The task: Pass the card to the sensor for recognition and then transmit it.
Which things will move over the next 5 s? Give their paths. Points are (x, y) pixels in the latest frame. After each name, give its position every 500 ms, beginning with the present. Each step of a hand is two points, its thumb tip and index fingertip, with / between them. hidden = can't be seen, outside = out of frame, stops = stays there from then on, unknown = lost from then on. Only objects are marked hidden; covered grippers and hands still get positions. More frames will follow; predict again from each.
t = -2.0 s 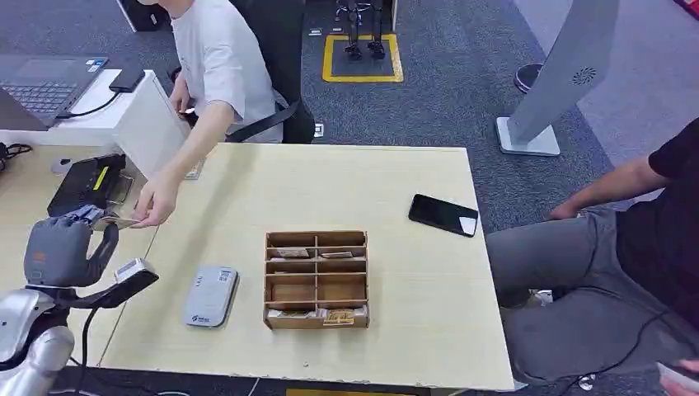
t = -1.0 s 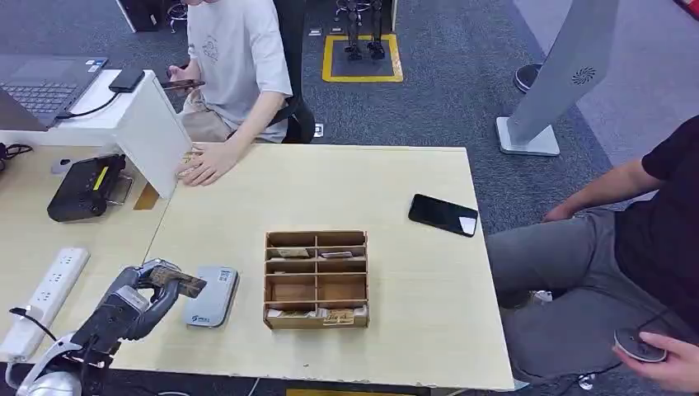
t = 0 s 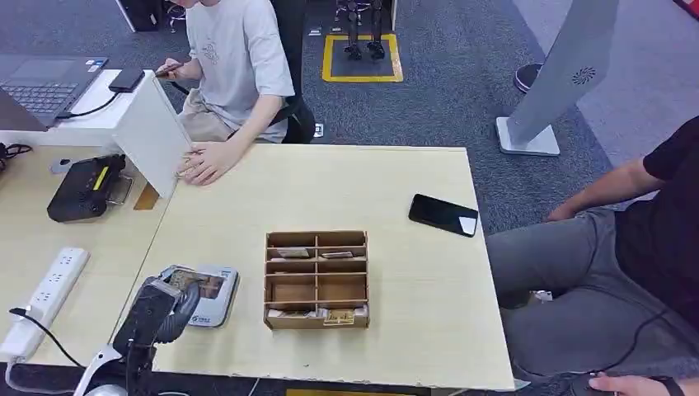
gold printed card: (197, 283) (188, 292) (175, 295) (180, 293) (182, 286) (176, 268) (145, 200) (130, 158) (138, 151) (165, 152) (182, 156)
brown-edged smartphone: (169, 70) (173, 74) (176, 77) (180, 79) (181, 79) (181, 79) hidden hidden hidden hidden (169, 79)
white round controller: (592, 385) hidden (590, 388) (595, 383) (632, 367) (658, 344) (641, 293) (630, 265) (633, 270) (672, 265) (692, 244)
robot hand: (194, 288)/(179, 270) (189, 294)/(175, 284) (177, 300)/(164, 289) (180, 296)/(166, 287) (182, 291)/(167, 284) (175, 273)/(162, 267) (141, 206)/(136, 196) (125, 164)/(128, 152) (133, 156)/(139, 145) (169, 176)/(133, 105) (174, 179)/(136, 107)
white-shirted person's right hand (image side): (192, 148)/(179, 170) (191, 147)/(178, 168) (192, 147)/(180, 168) (192, 149)/(179, 170) (193, 150)/(180, 170) (194, 152)/(182, 170) (198, 160)/(194, 172) (175, 152)/(174, 164) (146, 144)/(142, 154) (178, 145)/(181, 154) (184, 159)/(189, 168)
white-shirted person's left hand (image side): (169, 61)/(159, 73) (162, 71)/(163, 79) (167, 63)/(165, 80) (174, 67)/(172, 81) (168, 71)/(170, 82) (164, 79)/(169, 87) (173, 101)/(173, 107) (178, 111)/(175, 117) (177, 109)/(175, 116) (179, 114)/(176, 120) (164, 75)/(164, 88)
black-shirted person's right hand (image side): (601, 375)/(590, 383) (598, 392)/(590, 394) (595, 385)/(579, 391) (604, 372)/(588, 376) (635, 353)/(611, 359) (654, 328)/(627, 339) (628, 282)/(609, 303) (612, 258)/(597, 283) (611, 265)/(606, 286) (645, 254)/(642, 279) (671, 236)/(673, 259)

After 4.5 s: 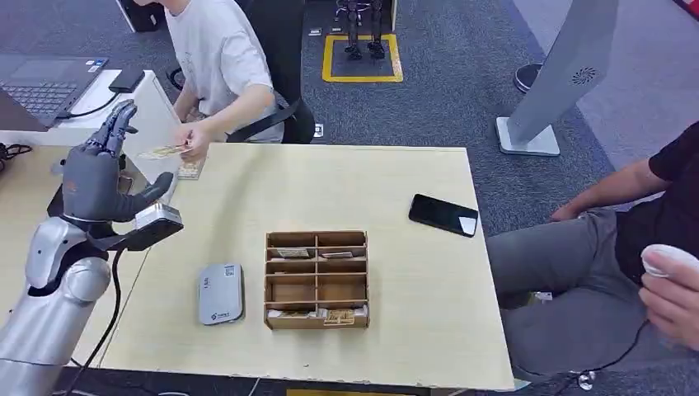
gold printed card: (165, 152) (182, 156) (187, 157) (189, 160) stops
brown-edged smartphone: hidden (169, 79) (163, 67) (158, 59) (162, 55) (165, 54) (167, 55) stops
white round controller: (672, 265) (692, 244) hidden hidden hidden (644, 268) (639, 272) (634, 271) (625, 272) (614, 275) (610, 278)
robot hand: (169, 176)/(133, 105) (174, 179)/(136, 107) (175, 179)/(137, 107) (247, 329)/(259, 255) (265, 370)/(287, 299) (269, 357)/(285, 291) (276, 335)/(286, 269) (281, 341)/(293, 273) (285, 349)/(298, 281) (284, 355)/(300, 287) (285, 356)/(300, 288)
white-shirted person's right hand (image side): (178, 145)/(181, 154) (184, 159)/(189, 168) (186, 163)/(188, 172) (180, 160)/(176, 169) (183, 157)/(177, 168) (186, 158)/(178, 170) (183, 154)/(176, 174) (188, 148)/(176, 173) stops
white-shirted person's left hand (image side): (179, 114)/(176, 120) (164, 75)/(164, 88) (162, 55)/(166, 70) (162, 46)/(162, 63) (167, 44)/(160, 60) (171, 43)/(160, 58) stops
black-shirted person's right hand (image side): (645, 254)/(642, 279) (671, 236)/(673, 259) (693, 262)/(692, 280) (697, 274)/(696, 290) (656, 268)/(659, 285) (620, 263)/(627, 282) (613, 265)/(621, 284) (609, 266)/(618, 284) (601, 268)/(610, 285) (592, 272)/(600, 288) (589, 275)/(597, 292)

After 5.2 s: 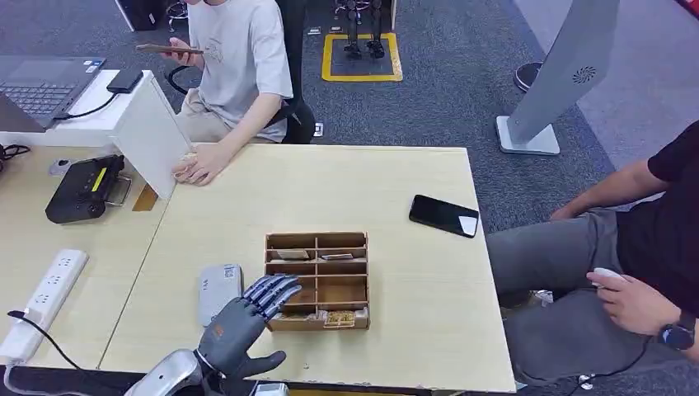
brown-edged smartphone: (170, 49) (176, 60) (192, 102) (198, 122) (200, 123) (200, 123) (199, 123) (199, 119) (199, 116) (197, 112) (193, 110)
white round controller: (609, 279) (608, 281) (605, 284) (607, 283) (616, 277) (621, 272) (617, 274) (619, 274) stops
white-shirted person's right hand (image side): (193, 150)/(174, 171) (180, 155)/(173, 170) (186, 147)/(175, 167) stops
white-shirted person's left hand (image side): (171, 39)/(163, 54) (168, 48)/(165, 69) (173, 91)/(179, 107) (187, 111)/(185, 124) (191, 113)/(187, 126) (191, 113)/(187, 126) (193, 113)/(187, 126) (188, 110)/(185, 123) (182, 108)/(183, 120) (181, 105)/(183, 117) (178, 102)/(183, 115)
black-shirted person's right hand (image side): (589, 276)/(597, 292) (588, 278)/(596, 294) (583, 282)/(594, 298) (586, 280)/(596, 296) (593, 273)/(603, 291) (598, 268)/(607, 285) (595, 271)/(604, 287) (597, 270)/(607, 287) (601, 269)/(611, 286) stops

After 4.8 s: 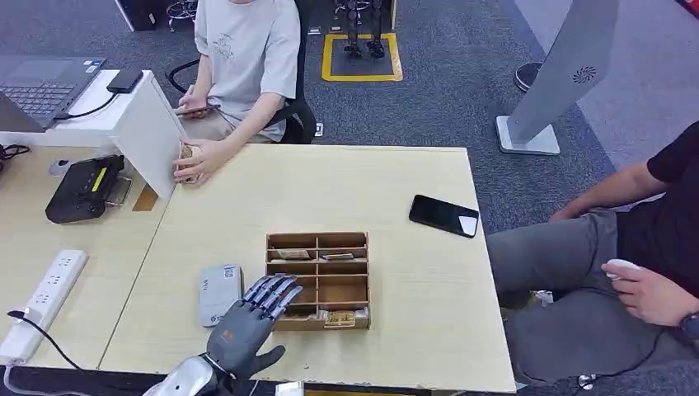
gold printed card: (291, 316) (291, 316) (291, 316) (291, 316) (291, 316) (291, 316) (291, 316) (289, 320) (286, 327) (233, 274) (169, 207)
wooden compartment organizer: (317, 282) (317, 282) (317, 282) (317, 282) (317, 282) (317, 282) (317, 282) (315, 287) (312, 295) (312, 298) (313, 300)
brown-edged smartphone: (193, 110) (192, 110) (191, 112) (189, 114) (188, 115) (189, 118) stops
white round controller: (624, 270) (620, 271) (616, 276) (612, 280) (609, 284) (611, 285) (613, 287) hidden hidden hidden (682, 280)
robot hand: (283, 349)/(301, 289) (287, 356)/(307, 294) (287, 356)/(307, 294) (287, 356)/(307, 294) (288, 355)/(307, 295) (289, 350)/(305, 297) (291, 346)/(304, 300) (292, 341)/(302, 309) (293, 335)/(299, 322) (234, 277)/(242, 267) (161, 206)/(172, 194)
white-shirted person's right hand (image side): (185, 142)/(174, 163) (181, 144)/(174, 166) (184, 147)/(172, 166) (186, 150)/(171, 165) (191, 156)/(173, 168) (207, 174)/(194, 185) (224, 192)/(215, 203) (243, 216)/(241, 226) (264, 245)/(270, 253) (246, 223)/(247, 233) (219, 187)/(210, 202)
black-shirted person's right hand (image side): (603, 267)/(613, 283) (600, 268)/(611, 284) (596, 273)/(606, 289) (592, 277)/(602, 293) (589, 282)/(599, 297) (592, 284)/(602, 299) (595, 286)/(604, 301) outside outside outside (666, 280)/(667, 303)

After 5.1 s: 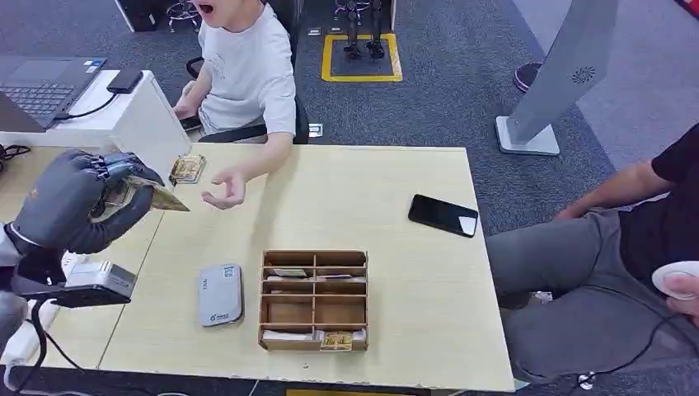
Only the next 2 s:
gold printed card: (156, 194) (109, 145) (110, 145) (140, 157) (165, 171)
brown-edged smartphone: (189, 124) (189, 123) (170, 91) (161, 60) (164, 47)
white round controller: (682, 280) (663, 284) (673, 301) (688, 340) hidden
robot hand: (146, 191)/(158, 179) (111, 142)/(112, 128) (114, 145)/(116, 130) (122, 182)/(118, 138) (117, 218)/(100, 145)
white-shirted person's right hand (image side): (213, 180)/(203, 196) (123, 121)/(117, 172) (130, 156)/(118, 162) (155, 157)/(148, 167) (177, 163)/(171, 174)
white-shirted person's left hand (image side): (176, 113)/(180, 124) (175, 112)/(179, 123) (150, 69)/(155, 81) (152, 46)/(151, 55) (156, 35)/(157, 46)
black-shirted person's right hand (image side): (666, 280)/(667, 303) (640, 288)/(644, 307) (652, 298)/(655, 322) (675, 340)/(679, 361) outside

